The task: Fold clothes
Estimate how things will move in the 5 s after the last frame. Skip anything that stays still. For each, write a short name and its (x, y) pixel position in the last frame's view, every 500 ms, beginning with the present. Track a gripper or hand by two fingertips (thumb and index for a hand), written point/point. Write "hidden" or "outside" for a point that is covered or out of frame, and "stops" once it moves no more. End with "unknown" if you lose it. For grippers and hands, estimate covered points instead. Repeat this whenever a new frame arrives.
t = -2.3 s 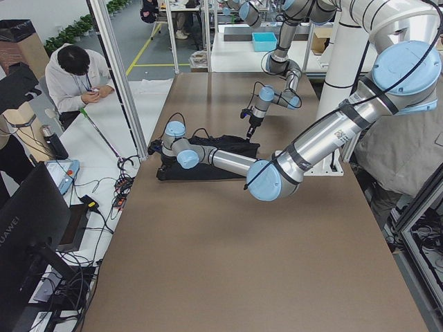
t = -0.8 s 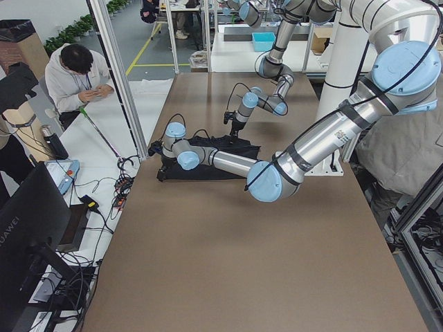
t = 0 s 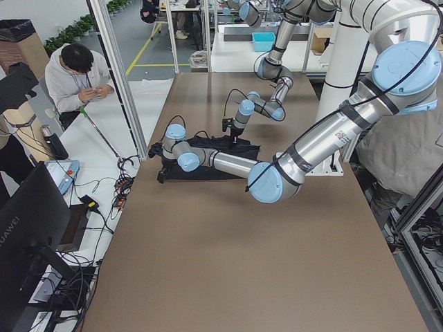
right gripper: (230, 144)/(234, 145) (230, 144)/(233, 145) (229, 145)/(232, 145) (230, 146)/(234, 147) (232, 142)/(235, 143) (234, 138)/(237, 139) (238, 136)/(241, 137) (242, 135)/(245, 136) stops
hand on the right: (96, 87)/(96, 91) (97, 88)/(96, 92) (97, 89)/(96, 93) (96, 88)/(95, 92) (96, 87)/(95, 91) (96, 87)/(95, 91) (97, 87)/(96, 91) (98, 88)/(97, 92) (102, 89)/(101, 94) stops

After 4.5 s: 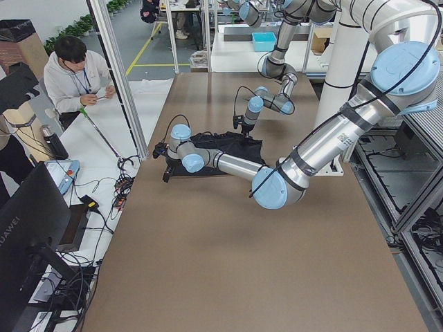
right gripper: (243, 138)/(246, 139) (244, 137)/(247, 137) (245, 135)/(247, 136) (242, 135)/(245, 136) (237, 139)/(240, 139) (233, 143)/(236, 142) (226, 138)/(229, 138) (221, 138)/(225, 138) (218, 139)/(221, 139) (214, 140)/(218, 140) (213, 141)/(216, 141)

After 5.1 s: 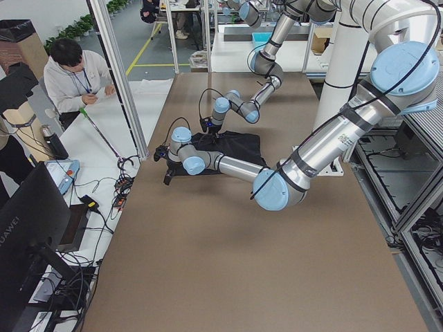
black shirt: (213, 154) (211, 147) stops
left gripper: (164, 183)/(167, 185) (165, 184)/(168, 185) (165, 184)/(168, 186) (165, 185)/(169, 187) (165, 185)/(169, 187) (165, 185)/(169, 187) (166, 186)/(169, 188) (187, 179)/(190, 181) (208, 173)/(212, 174) (226, 167)/(230, 168) (227, 164)/(231, 164)
right gripper: (213, 141)/(216, 141) (207, 131)/(210, 131) (202, 127)/(206, 127) (199, 128)/(202, 128) (196, 131)/(199, 131) (194, 128)/(197, 127) (193, 122)/(197, 122) (196, 120)/(200, 119) (200, 118)/(204, 116) (203, 116)/(207, 113) (203, 116)/(208, 113)

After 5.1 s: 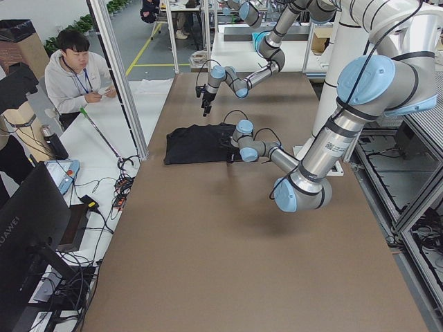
left gripper: (228, 163)/(231, 163) (228, 163)/(231, 163) (229, 163)/(232, 163) (229, 163)/(232, 163) (239, 166)/(242, 167) (250, 171)/(253, 172) (256, 173)/(260, 175) (259, 174)/(261, 176) (258, 171)/(260, 173) stops
right gripper: (203, 116)/(208, 113) (208, 119)/(212, 116) (213, 122)/(217, 119) (218, 124)/(221, 122) (224, 127)/(228, 125) (232, 129)/(235, 128) (235, 131)/(238, 129) (234, 130)/(237, 129) (234, 130)/(237, 129) (236, 131)/(239, 130) (240, 134)/(243, 134)
hand on the right: (108, 90)/(104, 95) (107, 90)/(103, 95) (106, 89)/(102, 94) (105, 89)/(101, 94) (108, 89)/(105, 94) (111, 90)/(110, 95) stops

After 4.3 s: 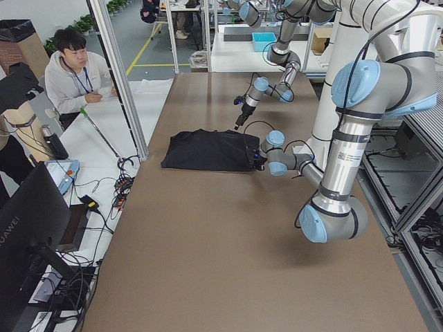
black shirt: (211, 151) (211, 151) (211, 151) (211, 151) (213, 151) (222, 149) (228, 147) (224, 145) (220, 144) (217, 147) (217, 148)
left gripper: (257, 169)/(260, 171) (256, 170)/(259, 171) (256, 170)/(259, 171) (255, 170)/(259, 172) (257, 168)/(260, 169) (265, 154)/(268, 155) (264, 142)/(266, 143) (236, 136)/(239, 137) (213, 135)/(216, 136) (199, 145)/(202, 146) (187, 155)/(191, 156)
right gripper: (235, 129)/(237, 129) (239, 133)/(241, 132) (242, 136)/(245, 136) (246, 139)/(248, 140) (247, 136)/(250, 137) (255, 127)/(258, 127) (259, 118)/(261, 118) (247, 113)/(250, 113) (233, 111)/(236, 112) (216, 118)/(218, 118) (207, 110)/(210, 110)
hand on the right: (112, 89)/(111, 95) (112, 90)/(111, 95) (111, 90)/(111, 95) (111, 91)/(111, 95) (111, 90)/(111, 95) (110, 89)/(109, 93) (109, 88)/(108, 93) (109, 88)/(108, 94) (108, 88)/(106, 94) (104, 87)/(101, 93) (104, 88)/(102, 93)

